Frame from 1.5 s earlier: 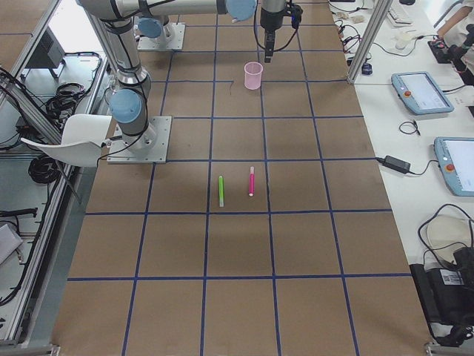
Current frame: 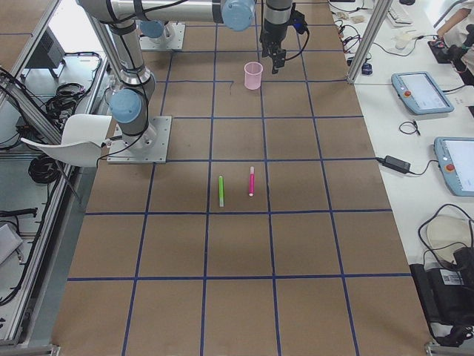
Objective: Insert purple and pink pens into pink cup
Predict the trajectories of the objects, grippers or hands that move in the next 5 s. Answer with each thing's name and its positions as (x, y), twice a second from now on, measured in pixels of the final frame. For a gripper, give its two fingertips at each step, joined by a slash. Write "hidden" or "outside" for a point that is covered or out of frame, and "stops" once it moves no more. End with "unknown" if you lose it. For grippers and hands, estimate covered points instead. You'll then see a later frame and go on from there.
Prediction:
pink pen: (251, 181) (251, 181) (251, 181) (251, 181) (251, 181) hidden hidden hidden hidden hidden (265, 79)
purple pen: hidden hidden (241, 19) (241, 19) (241, 19) (241, 19) (241, 19) (241, 19) (242, 19) (243, 19) (254, 8)
left gripper: (275, 73)/(265, 57) (272, 103)/(255, 90) (269, 133)/(245, 123) (264, 163)/(242, 158) (260, 182)/(242, 180) (258, 185)/(244, 184) (257, 185)/(245, 185) (255, 182)/(247, 182) (255, 178)/(250, 178) (265, 150)/(260, 150) (267, 100)/(262, 100)
right gripper: outside outside outside outside outside (256, 11)/(256, 7) (255, 13)/(254, 9) (253, 16)/(250, 12) (252, 19)/(247, 14) (250, 18)/(249, 16) outside

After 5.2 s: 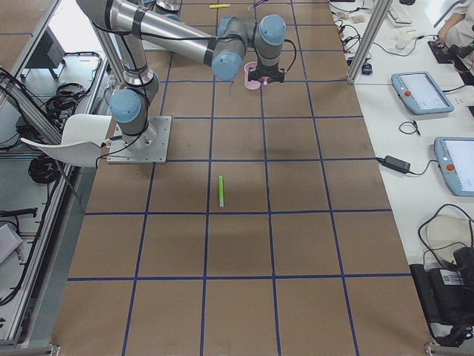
pink pen: (265, 79) (260, 76) (254, 73) (253, 73) stops
purple pen: (258, 3) (261, 3) (264, 2) hidden hidden hidden hidden hidden (258, 59) (257, 63) (256, 66)
left gripper: (267, 80)/(263, 80) (262, 74)/(258, 74) (257, 67)/(252, 67) (263, 65)/(255, 66) (272, 65)/(260, 65) (281, 64)/(264, 65) (278, 61)/(263, 60) (273, 56)/(260, 54) (267, 53)/(258, 49) (265, 53)/(259, 49) (263, 53)/(260, 50)

